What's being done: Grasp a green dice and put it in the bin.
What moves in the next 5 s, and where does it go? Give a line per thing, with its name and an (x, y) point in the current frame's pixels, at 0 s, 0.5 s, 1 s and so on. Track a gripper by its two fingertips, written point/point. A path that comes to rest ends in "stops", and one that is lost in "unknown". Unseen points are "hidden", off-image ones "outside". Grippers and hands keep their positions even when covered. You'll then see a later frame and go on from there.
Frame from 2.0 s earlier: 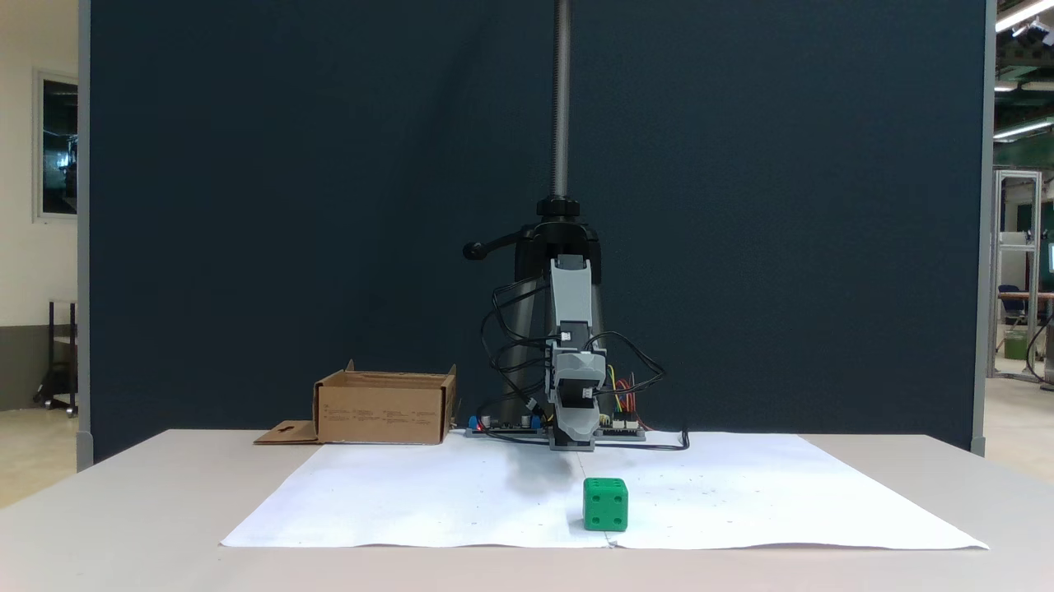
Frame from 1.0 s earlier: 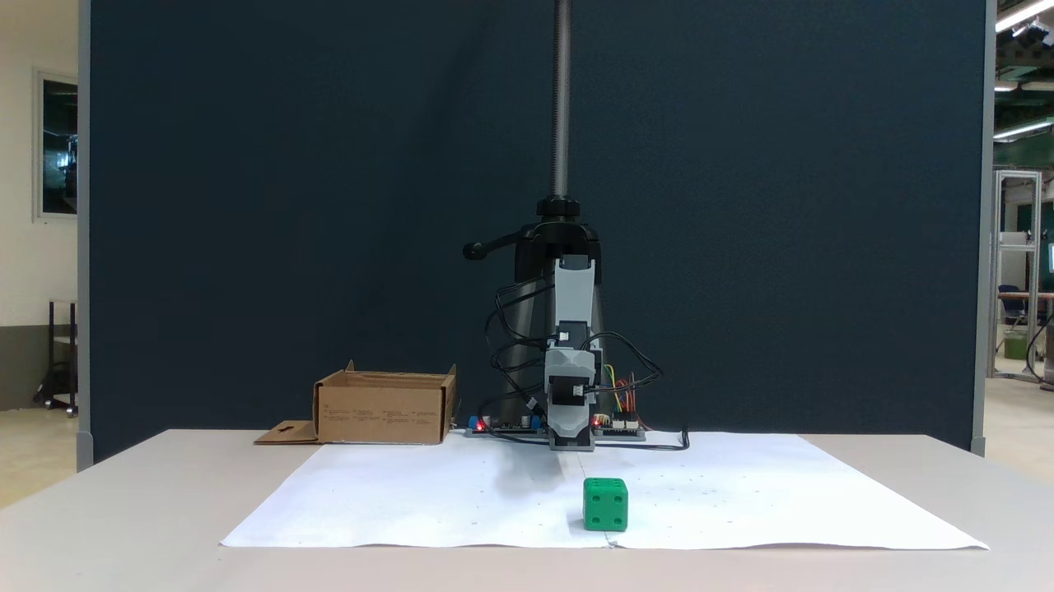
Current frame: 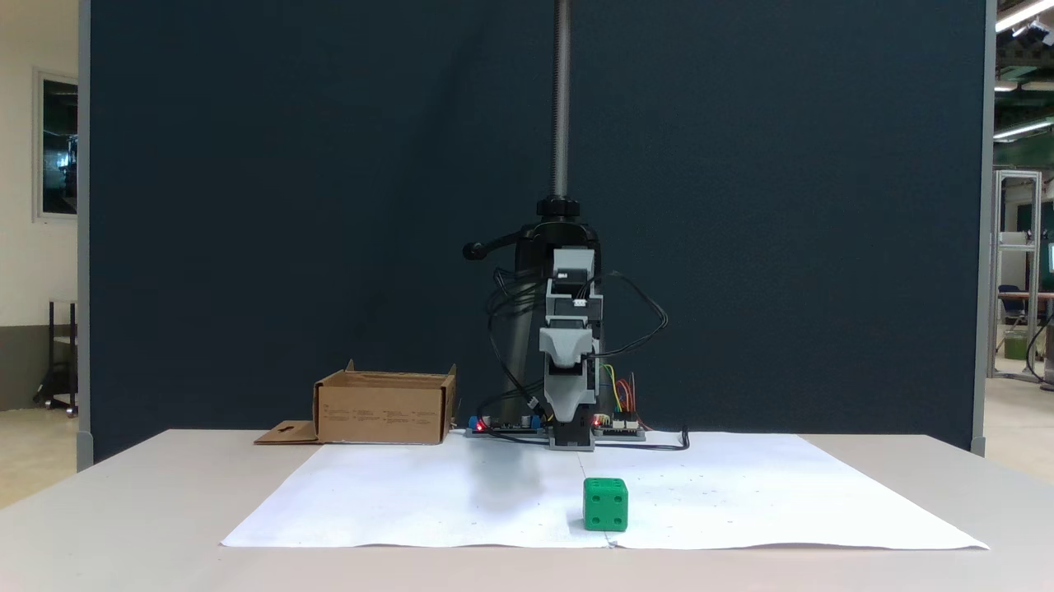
gripper: (563, 347)/(566, 391) (577, 413)/(580, 428) (590, 471)/(594, 461) (611, 496)/(613, 485) (626, 514)/(624, 499) (622, 522)/(622, 506) (608, 528)/(610, 511) (607, 537)/(610, 517) (607, 535)/(609, 520) (607, 539)/(608, 526) (594, 538)/(598, 528)

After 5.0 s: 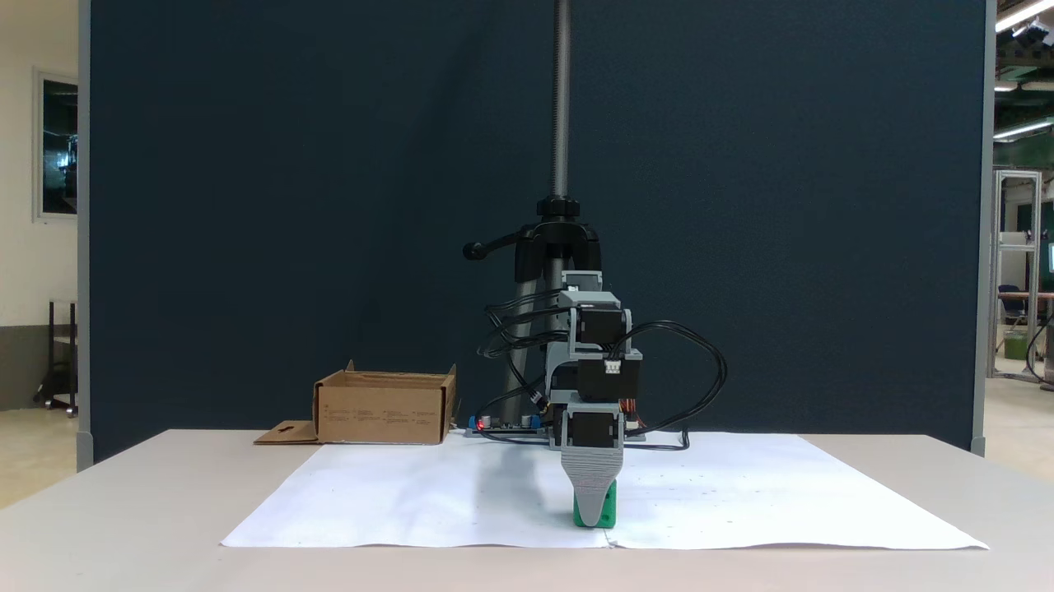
green dice: (595, 502) (476, 400) (435, 380) (395, 361) (366, 354) (377, 381) hidden hidden hidden hidden hidden
gripper: (594, 538)/(598, 528) (448, 418)/(467, 424) (327, 340)/(353, 352) (310, 326)/(332, 338) (333, 345)/(353, 353) (347, 384)/(368, 389) (341, 385)/(378, 393) (331, 299)/(362, 321) (314, 262)/(347, 296) (386, 244)/(413, 290) (523, 241)/(532, 294)

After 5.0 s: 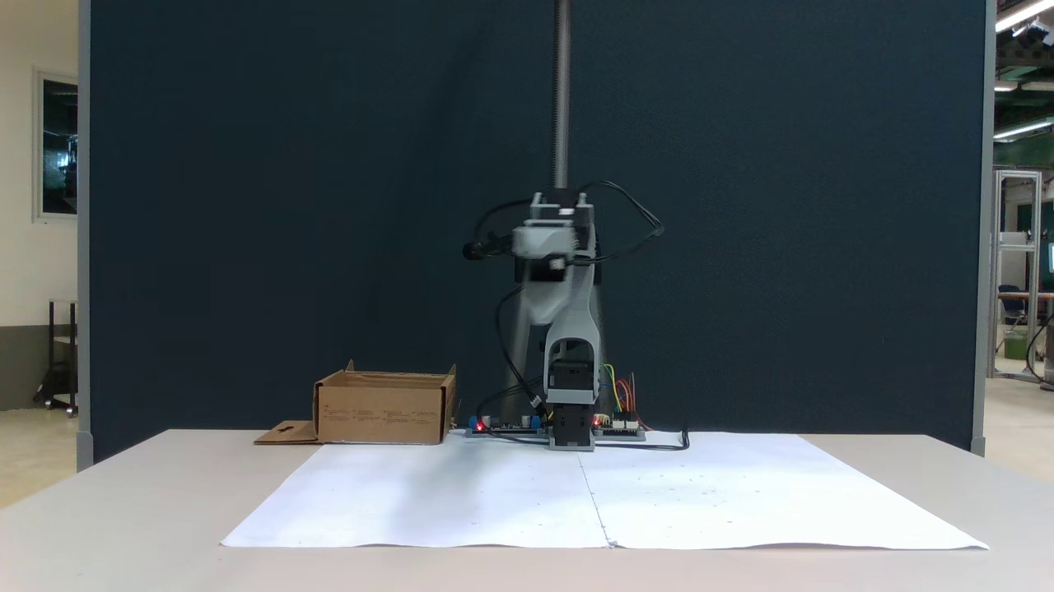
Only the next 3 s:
gripper: (523, 241)/(532, 294) (586, 292)/(587, 342) (563, 389)/(567, 431) (577, 375)/(578, 424) (584, 336)/(586, 389) stops

